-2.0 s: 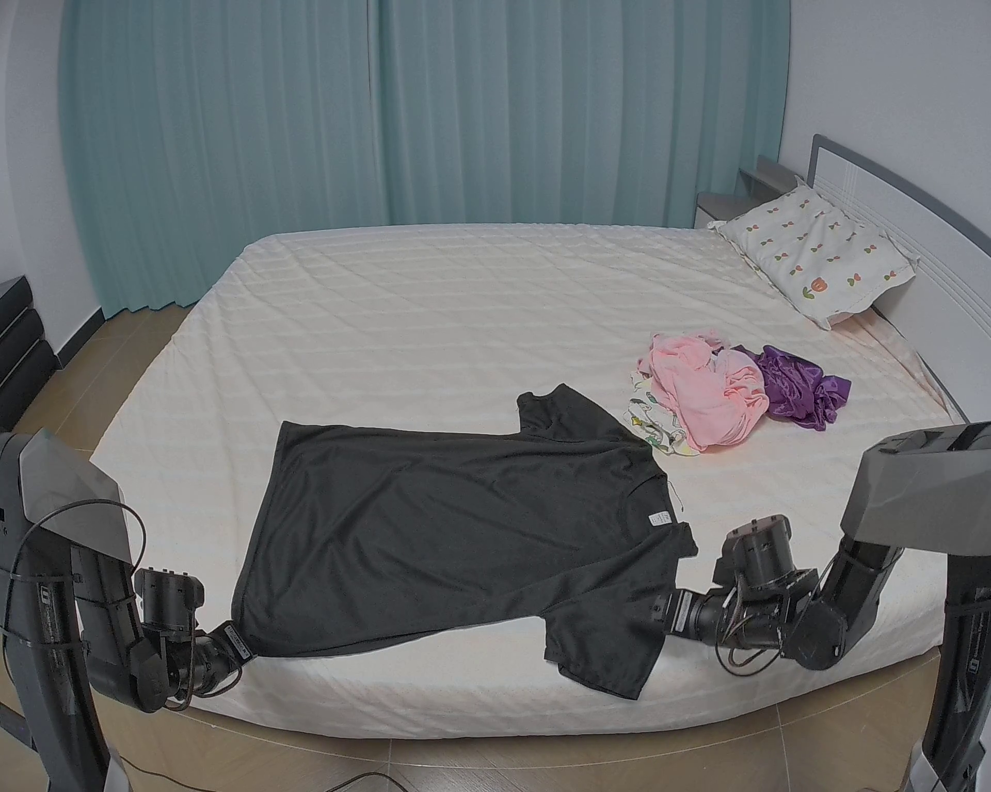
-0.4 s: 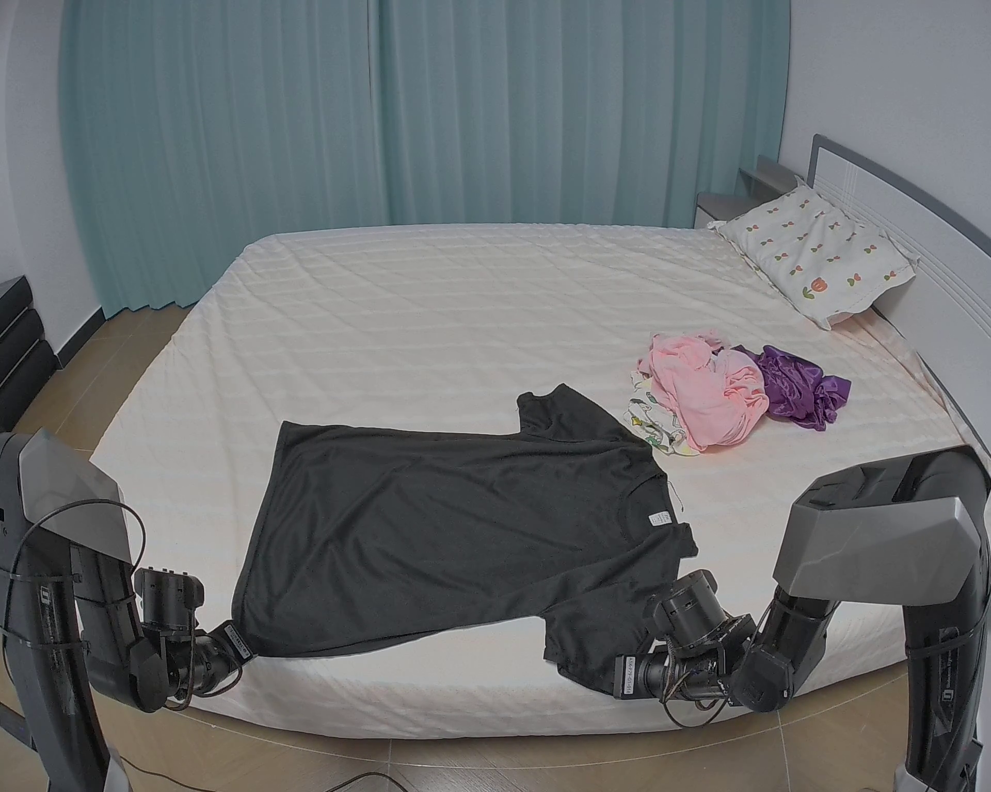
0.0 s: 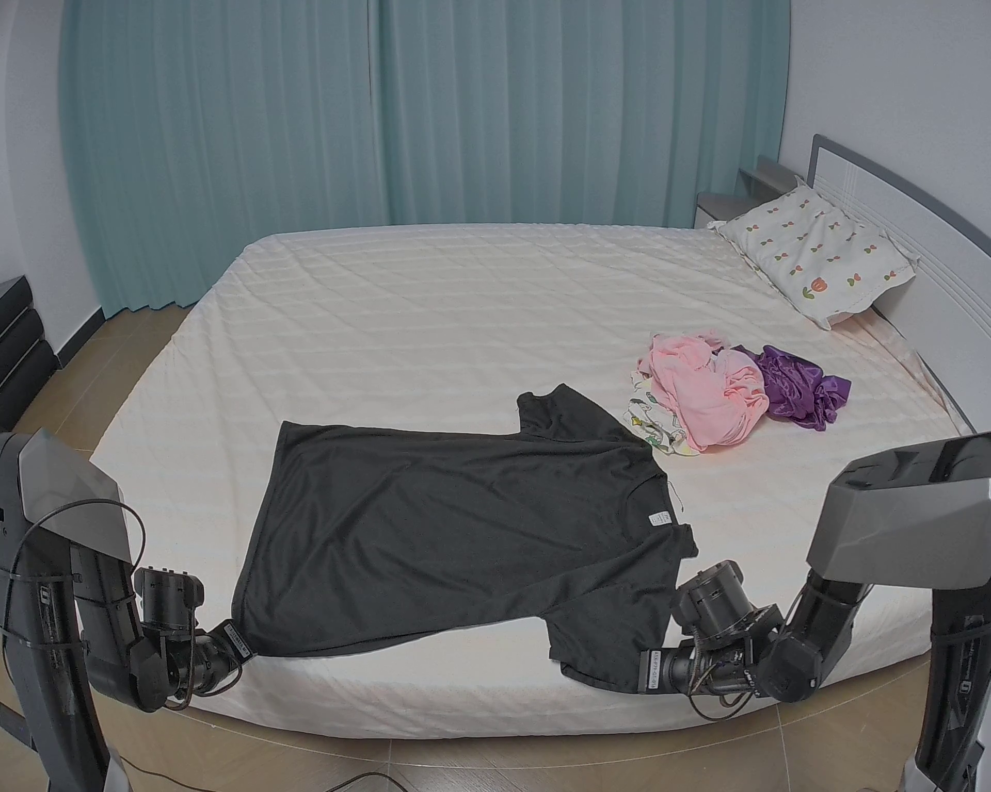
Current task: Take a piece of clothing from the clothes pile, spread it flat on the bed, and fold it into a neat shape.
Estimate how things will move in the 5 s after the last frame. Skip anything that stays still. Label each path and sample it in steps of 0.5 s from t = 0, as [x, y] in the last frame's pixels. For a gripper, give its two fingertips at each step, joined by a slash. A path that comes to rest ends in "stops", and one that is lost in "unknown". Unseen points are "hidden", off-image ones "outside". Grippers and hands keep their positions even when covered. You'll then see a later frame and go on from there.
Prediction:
black T-shirt: [469, 534] [475, 551] [480, 565] [482, 575] [483, 585] [483, 563] [482, 554] [480, 546] [480, 540] stops
robot's left gripper: [242, 651]/[245, 649] [237, 659]/[240, 658] [239, 688]/[242, 687] [234, 720]/[238, 720] [233, 715]/[236, 715] [229, 641]/[232, 640] [230, 601]/[233, 599] [234, 573]/[237, 571] [245, 562]/[248, 560] [255, 560]/[258, 558] [235, 576]/[279, 538]
robot's right gripper: [649, 671]/[653, 671] [698, 703]/[702, 703] [717, 722]/[721, 722] [732, 724]/[735, 723] [728, 707]/[731, 706] [732, 626]/[735, 627] [719, 574]/[722, 574] [697, 530]/[700, 531] [675, 510]/[678, 511] [660, 508]/[663, 509] [641, 497]/[690, 520]

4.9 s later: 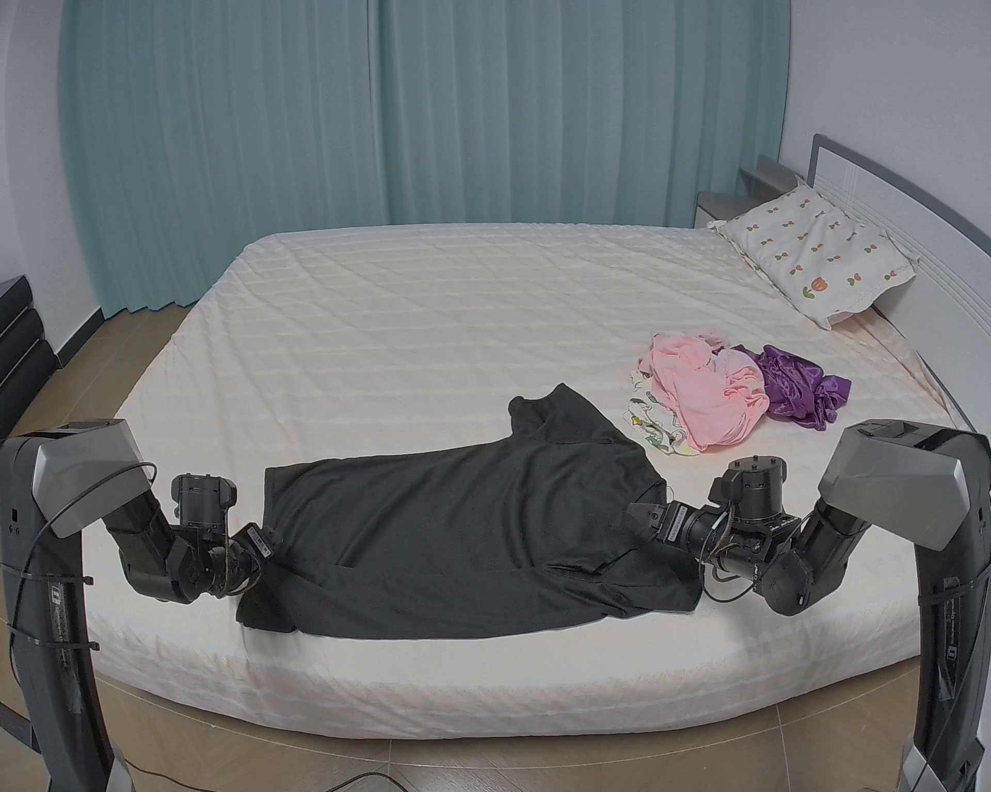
black T-shirt: [480, 537] [480, 537] [479, 570] [478, 591] stops
robot's left gripper: [237, 574]/[280, 539] [228, 593]/[267, 548] [228, 621]/[263, 572] [226, 616]/[260, 565] stops
robot's right gripper: [635, 504]/[684, 524] [686, 506]/[732, 537] [699, 518]/[743, 556] [659, 558]/[706, 597] [609, 582]/[662, 615] [596, 588]/[650, 619] [593, 585]/[638, 612] [622, 594]/[625, 596] [621, 588]/[629, 593] [589, 574]/[642, 609] [595, 571]/[647, 606]

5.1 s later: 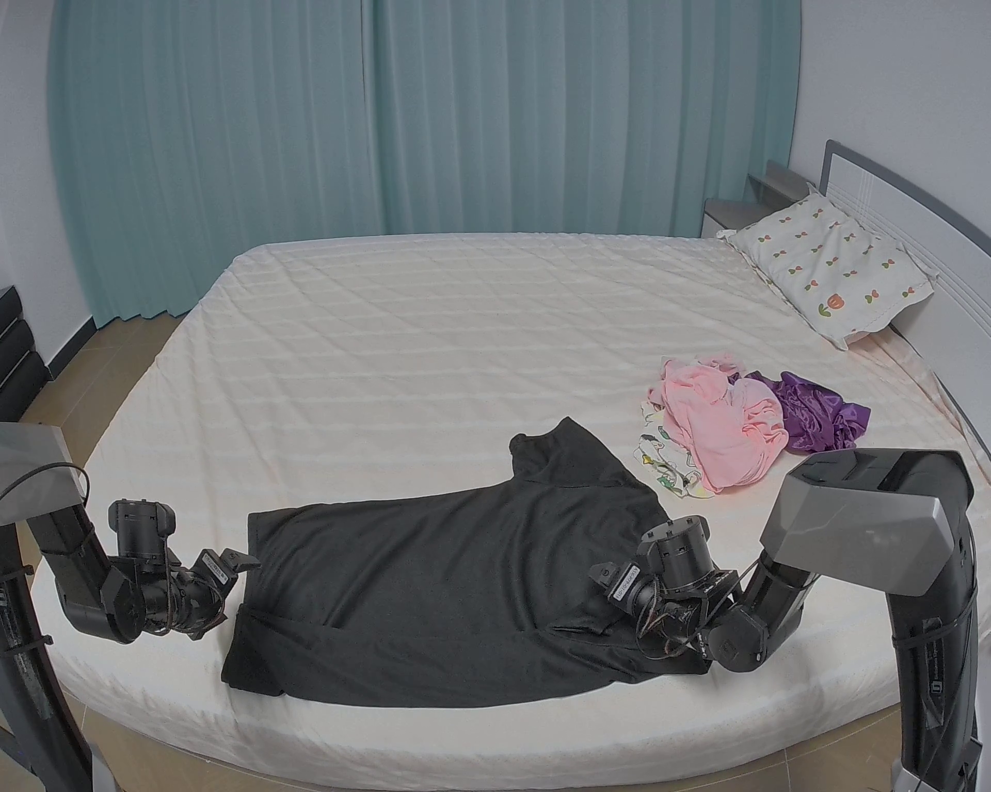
robot's left gripper: [226, 615]/[258, 564] [225, 613]/[257, 563] [225, 614]/[257, 564] [225, 615]/[257, 565] [225, 615]/[258, 565] [225, 616]/[258, 566] [225, 615]/[257, 565] [225, 616]/[257, 565] [224, 615]/[257, 565] [227, 614]/[270, 576] [235, 626]/[285, 600]
robot's right gripper: [597, 569]/[648, 603] [620, 586]/[623, 588] [632, 581]/[635, 583] [638, 606]/[642, 608] [640, 641]/[655, 647] [636, 638]/[700, 661] [628, 603]/[687, 626] [653, 617]/[659, 619] [670, 623]/[674, 624] [635, 624]/[692, 641] [642, 613]/[704, 630]

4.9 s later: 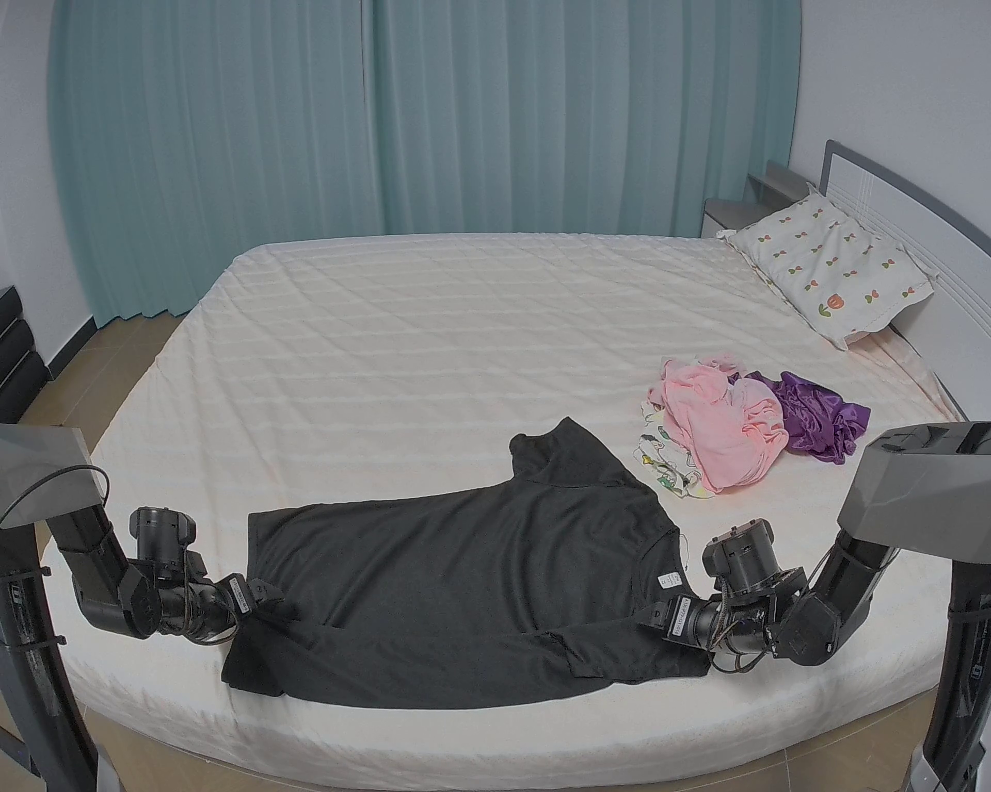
black T-shirt: [478, 591] [478, 591] [478, 591] [478, 591] [478, 591] [478, 589] [478, 586] [478, 586] [478, 586] [478, 604] [476, 625]
robot's left gripper: [233, 623]/[282, 596] [254, 617]/[261, 614] [250, 621]/[252, 619] [250, 624]/[253, 622] [250, 624]/[253, 622] [245, 624]/[248, 623] [245, 623]/[248, 621] [246, 618]/[249, 617] [223, 630]/[271, 599] [218, 617]/[261, 577] [215, 613]/[257, 572]
robot's right gripper: [641, 614]/[703, 631] [648, 607]/[709, 623] [630, 601]/[689, 610] [627, 613]/[686, 616] [652, 620]/[655, 620] [661, 582]/[664, 583] [662, 573]/[665, 573] [653, 575]/[663, 577] [635, 551]/[685, 575] stops

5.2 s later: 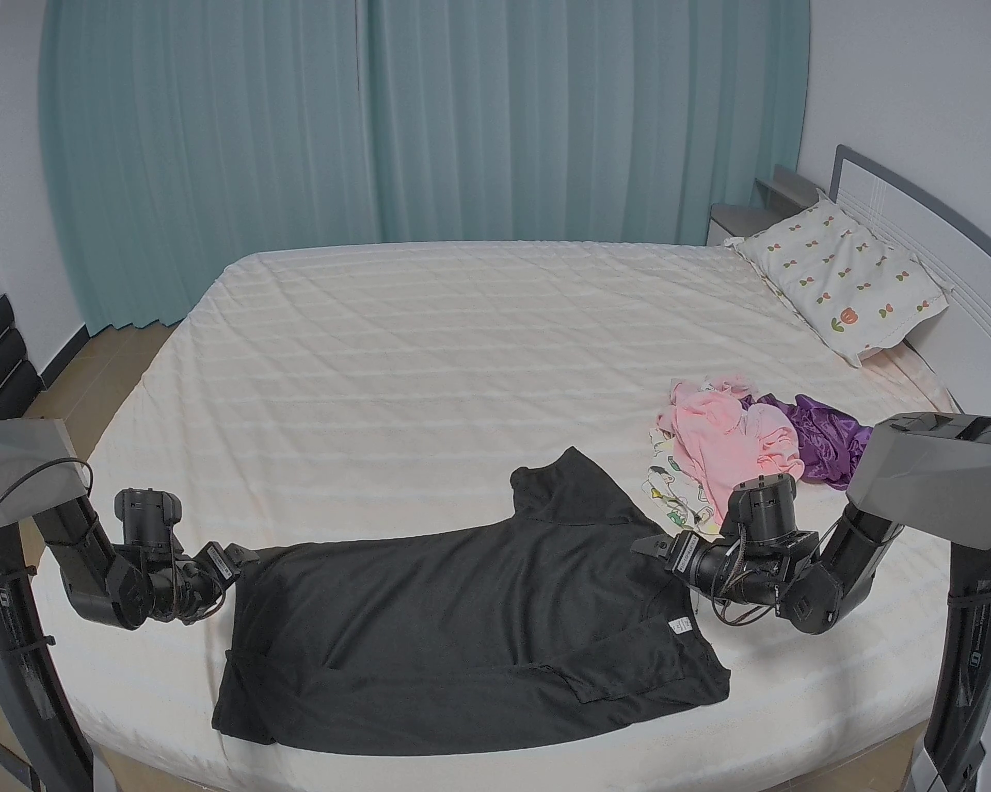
robot's left gripper: [215, 597]/[256, 556] [227, 572]/[269, 535] [250, 558]/[253, 555] [238, 539]/[240, 536] [229, 540]/[231, 537] [230, 543]/[232, 540] [228, 536]/[230, 533] [226, 525]/[229, 523] [223, 527]/[226, 525] [218, 552]/[221, 551] [221, 616]/[224, 615]
robot's right gripper: [636, 545]/[685, 576] [632, 547]/[682, 578] [629, 542]/[679, 571] [610, 478]/[663, 504] [591, 480]/[643, 499] [601, 492]/[628, 502] [633, 475]/[635, 477] [651, 454]/[654, 455] [657, 464]/[660, 465] [676, 511]/[679, 512] [685, 578]/[688, 577]

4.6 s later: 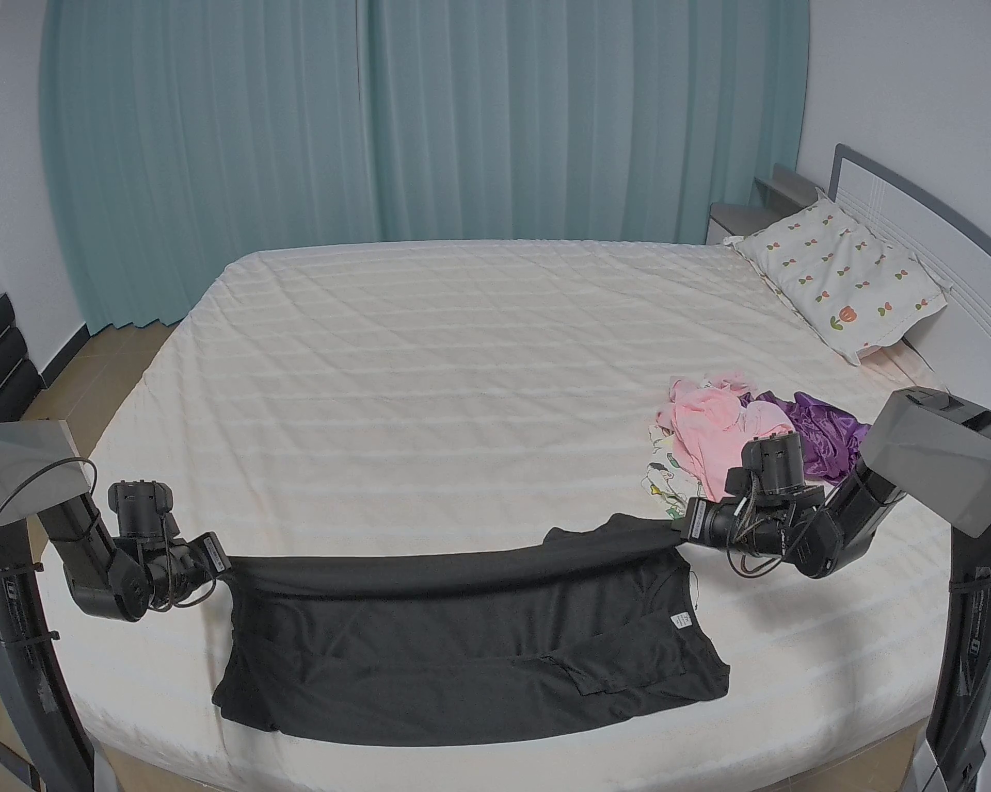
robot's left gripper: [218, 564]/[221, 563] [223, 626]/[226, 625] [204, 648]/[256, 639] [192, 634]/[236, 602] [196, 613]/[232, 570] [198, 619]/[233, 577] [197, 617]/[233, 574] [192, 598]/[227, 554] [215, 579]/[254, 538] [228, 603]/[275, 573] [243, 586]/[248, 583]
robot's right gripper: [679, 525]/[682, 526] [684, 587]/[687, 587] [647, 599]/[703, 593] [636, 549]/[691, 559] [629, 570]/[660, 575] [658, 589]/[661, 590] [640, 589]/[687, 595] [647, 566]/[701, 579] [646, 561]/[700, 575] [644, 569]/[698, 582] [643, 571]/[697, 584]

